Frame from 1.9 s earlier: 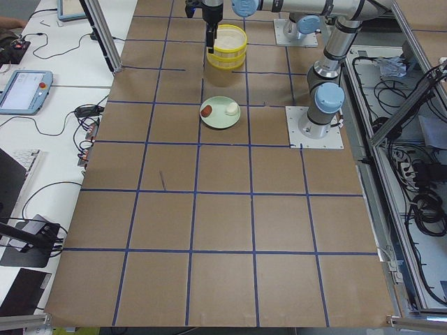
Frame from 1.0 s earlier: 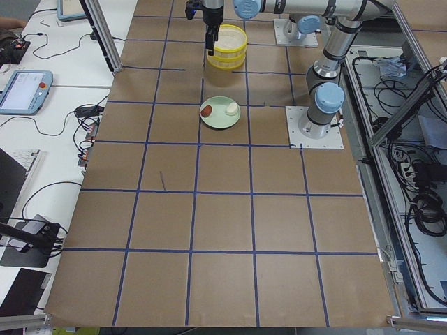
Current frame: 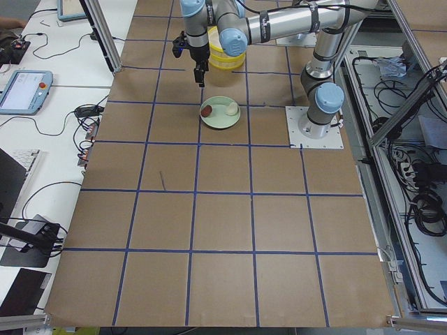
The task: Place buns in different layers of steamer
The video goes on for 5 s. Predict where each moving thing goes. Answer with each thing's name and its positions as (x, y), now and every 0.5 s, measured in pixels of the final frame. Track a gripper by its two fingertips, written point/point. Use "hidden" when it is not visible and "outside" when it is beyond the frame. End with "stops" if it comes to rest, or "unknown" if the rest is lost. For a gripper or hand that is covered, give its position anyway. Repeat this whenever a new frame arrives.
white bun: (232, 109) (232, 109) (232, 109) (232, 109) (232, 109) (232, 109) (231, 109) (226, 103) (219, 93) (214, 77) (211, 65)
robot's left gripper: (203, 87)/(206, 72) (198, 101)/(202, 87) (212, 110)/(213, 96) (227, 108)/(226, 94) (231, 110)/(230, 95) (234, 111)/(233, 97) (236, 111)/(235, 101) (231, 103)/(231, 101) (223, 89)/(223, 88) (215, 69)/(215, 68) (216, 64)/(215, 64)
robot's right gripper: outside outside outside outside outside (218, 14)/(219, 5) (221, 28)/(222, 18) (222, 30)/(223, 21) (224, 31)/(225, 25) (225, 30)/(225, 28) (225, 27)/(225, 26)

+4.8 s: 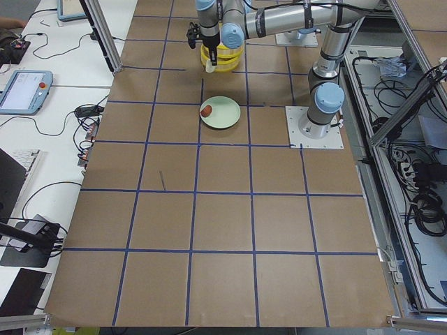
white bun: (210, 66) (212, 62) (215, 57) (218, 51) (220, 48) (220, 48) (220, 48) hidden hidden hidden hidden
yellow steamer layer: (222, 38) (220, 34) (219, 23) (218, 12) (218, 8) (218, 16) (217, 24) (217, 32) (217, 38) (219, 41) (220, 42)
robot's left gripper: (215, 65)/(215, 65) (217, 61)/(217, 60) (219, 56)/(219, 55) (217, 50)/(217, 49) (224, 47)/(222, 44) (222, 49)/(218, 36) (209, 69)/(209, 54) (203, 96)/(203, 80) (204, 110)/(204, 94) (210, 116)/(210, 101) (210, 117)/(211, 103)
robot's right gripper: (225, 28)/(225, 27) (223, 21)/(223, 20) (219, 5)/(219, 4) outside outside outside (215, 1)/outside (214, 20)/(214, 19) (216, 27)/(216, 26) stops

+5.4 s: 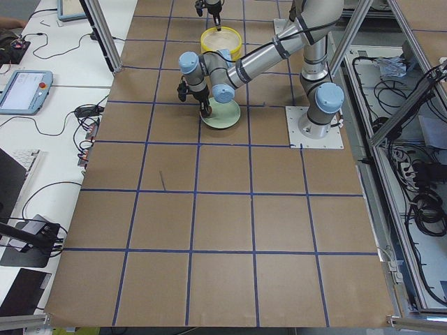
brown bun: (206, 111) (205, 98) (203, 84) (203, 71) (207, 58) (211, 45) stops
robot's left gripper: (209, 115)/(209, 105) (207, 112)/(207, 108) (205, 103)/(205, 103) (203, 61)/(203, 61) (213, 31)/(213, 30) (217, 35)/(215, 28) (209, 36)/(207, 20) (206, 55)/(208, 39) (221, 56)/(220, 40) (225, 57)/(224, 41) (225, 56)/(224, 40)
robot's right gripper: (219, 31)/(219, 30) (220, 31)/(220, 28) (221, 21)/(219, 11) outside outside outside stops

